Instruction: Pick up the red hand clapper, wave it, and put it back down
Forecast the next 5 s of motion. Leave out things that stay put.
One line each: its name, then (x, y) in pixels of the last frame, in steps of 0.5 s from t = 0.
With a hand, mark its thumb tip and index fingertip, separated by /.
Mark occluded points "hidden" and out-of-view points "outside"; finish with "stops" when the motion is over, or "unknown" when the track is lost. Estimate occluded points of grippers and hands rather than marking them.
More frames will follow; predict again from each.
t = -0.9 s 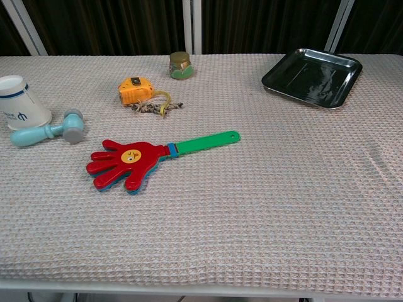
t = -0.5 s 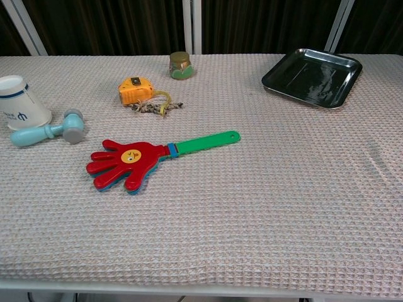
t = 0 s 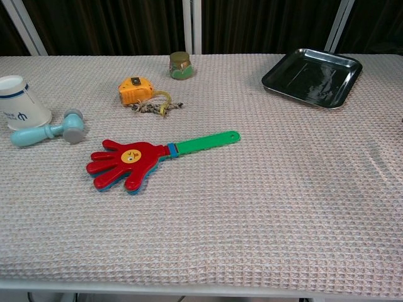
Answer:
red hand clapper with green handle: (153, 157) (153, 157) (153, 157) (153, 157) (153, 156) (153, 157) (153, 139) (154, 118) (160, 73) (195, 21) (200, 56)
five-fingered robot hand: outside (259, 130)/(227, 73) (183, 158)/(156, 109) (172, 160)/(155, 132) (166, 161)/(154, 140) (163, 160)/(154, 145) (163, 140)/(155, 128) (166, 122)/(159, 108) (173, 80)/(173, 64) (191, 28)/(195, 13) (207, 62)/(206, 46)

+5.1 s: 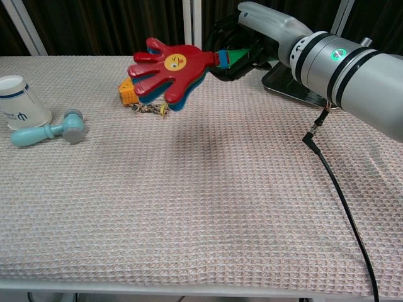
red hand clapper with green handle: (201, 64) (213, 48) (213, 3) (212, 8) (218, 34) (232, 33) (259, 7) (234, 37) (213, 43) (196, 69) (177, 120)
five-fingered robot hand: (210, 69)/(208, 52) (222, 57)/(214, 43) (219, 18)/(211, 4) (217, 21)/(219, 4) (227, 42)/(227, 22) (235, 42)/(235, 22) (251, 26)/(249, 8) (235, 48)/(233, 29) (219, 52)/(222, 36) (204, 79)/(206, 62) (186, 121)/(185, 96)

